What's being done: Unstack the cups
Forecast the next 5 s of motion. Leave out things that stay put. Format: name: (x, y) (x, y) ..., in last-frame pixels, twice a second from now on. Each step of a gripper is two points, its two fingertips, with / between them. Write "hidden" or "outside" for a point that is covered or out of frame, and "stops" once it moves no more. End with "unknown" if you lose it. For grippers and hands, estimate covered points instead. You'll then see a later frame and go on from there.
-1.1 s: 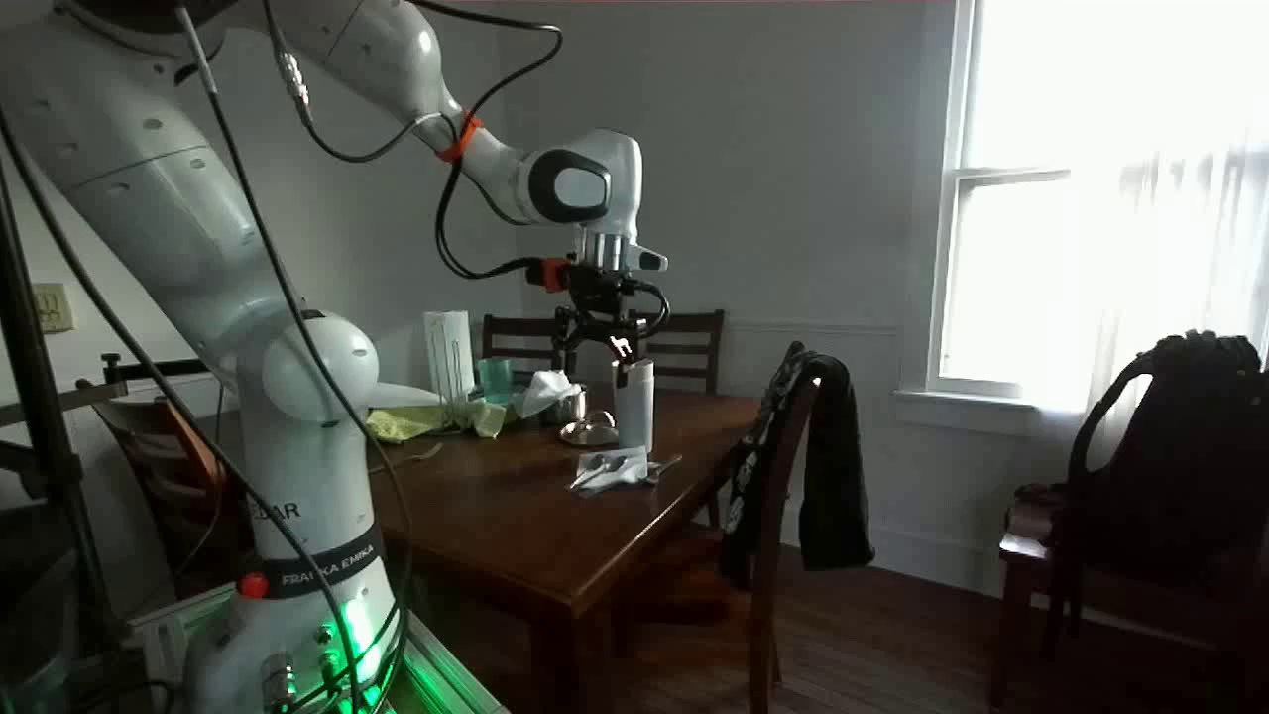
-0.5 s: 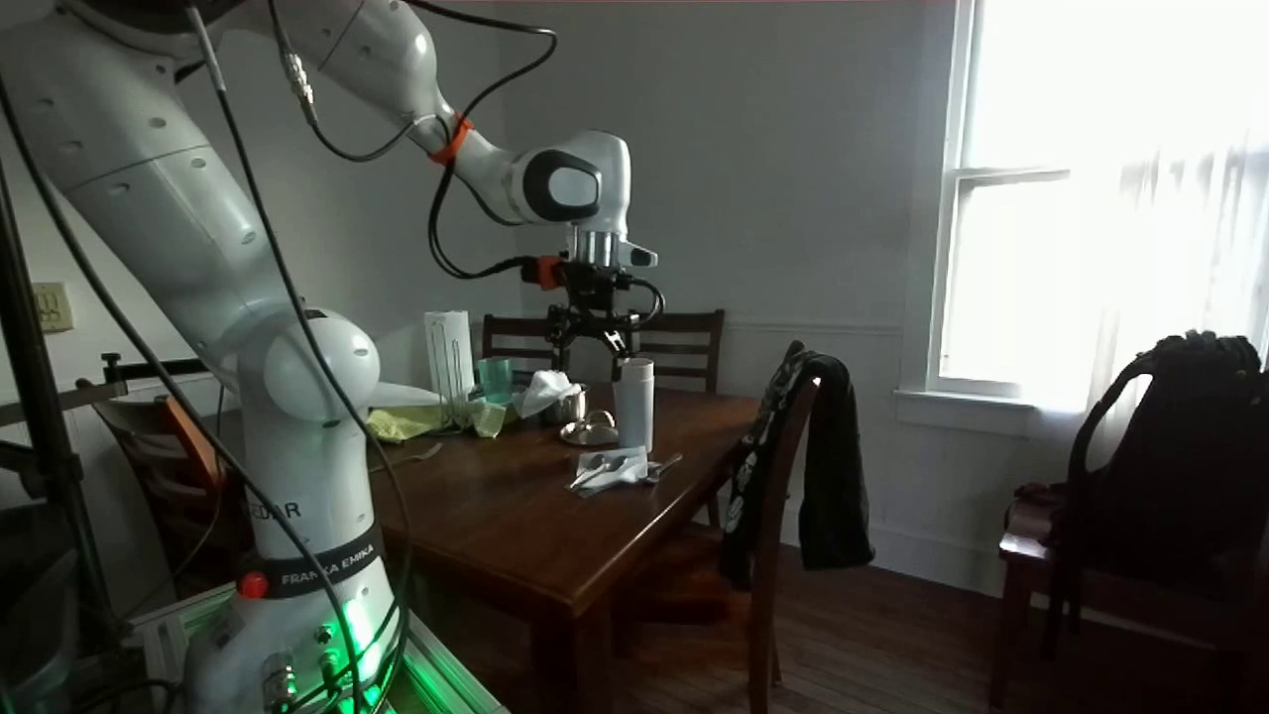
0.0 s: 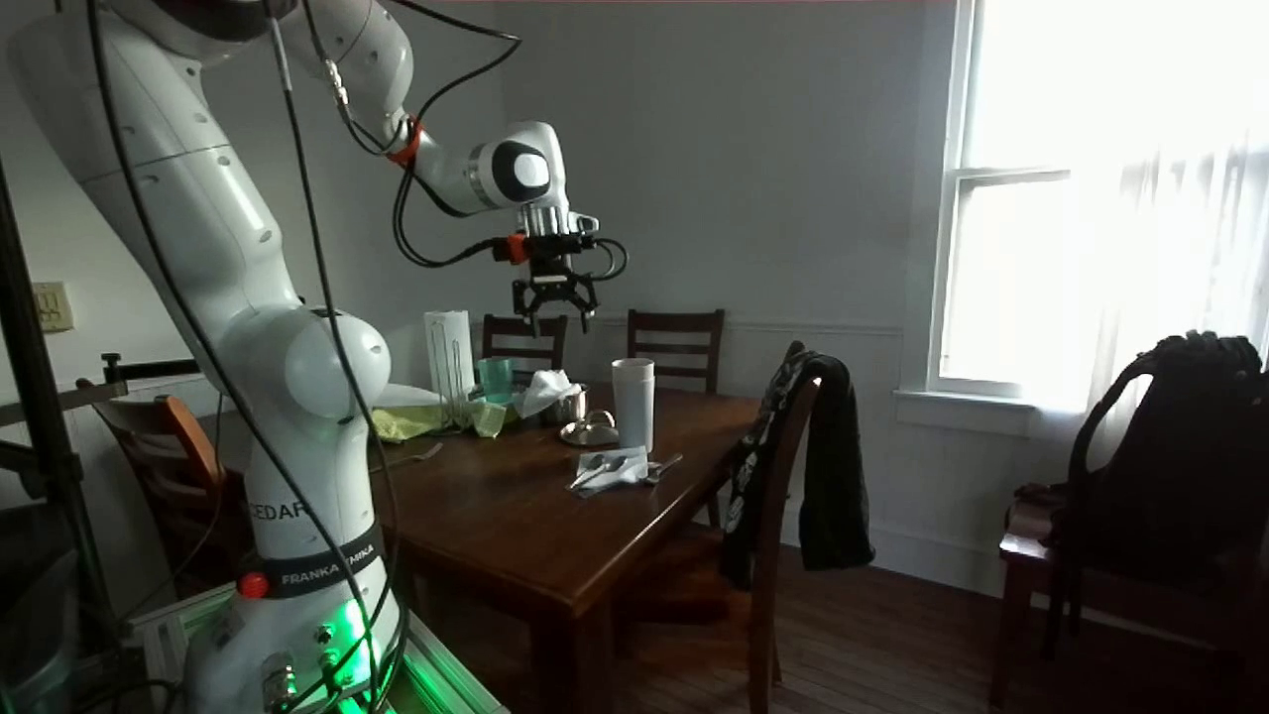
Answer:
translucent white plastic cup: (632, 401) (632, 401) (632, 401) (634, 398) (636, 393) (633, 381) (609, 349) (599, 345) (606, 345) (615, 343) (633, 338)
translucent white plastic cup: (634, 413) (634, 413) (634, 413) (636, 410) (638, 405) (636, 393) (613, 361) (601, 357) (608, 359) (618, 372) (636, 413)
gripper: (587, 332)/(541, 336) (617, 326)/(574, 332) (627, 355)/(594, 359) (628, 363)/(610, 366) (623, 370)/(617, 371) (610, 357)/(609, 357) (586, 319)/(585, 320) (577, 315)/(575, 316) (577, 317)/(575, 317) (594, 313)/(592, 313) (611, 308)/(610, 309)

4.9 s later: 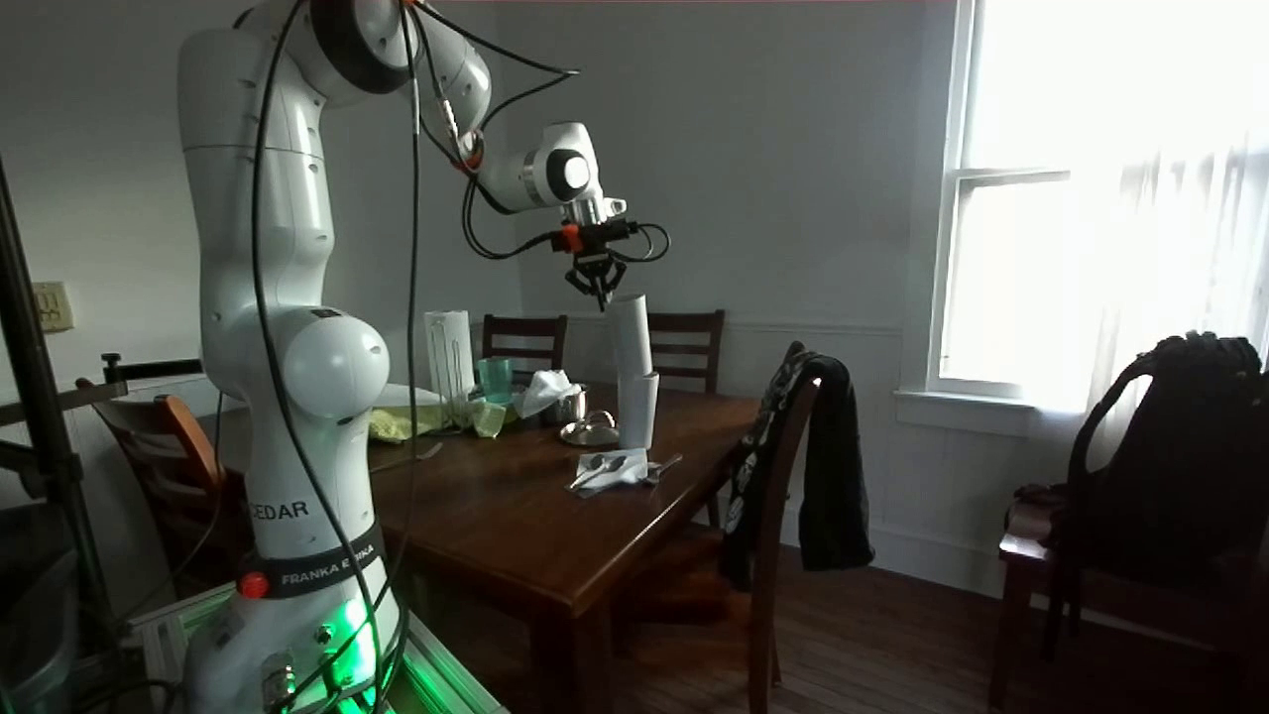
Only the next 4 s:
translucent white plastic cup: (631, 337) (638, 341) (625, 319) (639, 302) (674, 323) (687, 363) (695, 390) (700, 406) (698, 408)
gripper: (607, 309)/(606, 309) (618, 314)/(616, 314) (602, 295)/(601, 295) (611, 275)/(610, 275) (655, 291)/(653, 291) (667, 341)/(665, 341) (675, 365)/(674, 365) (681, 378)/(680, 378) (681, 366)/(664, 368)

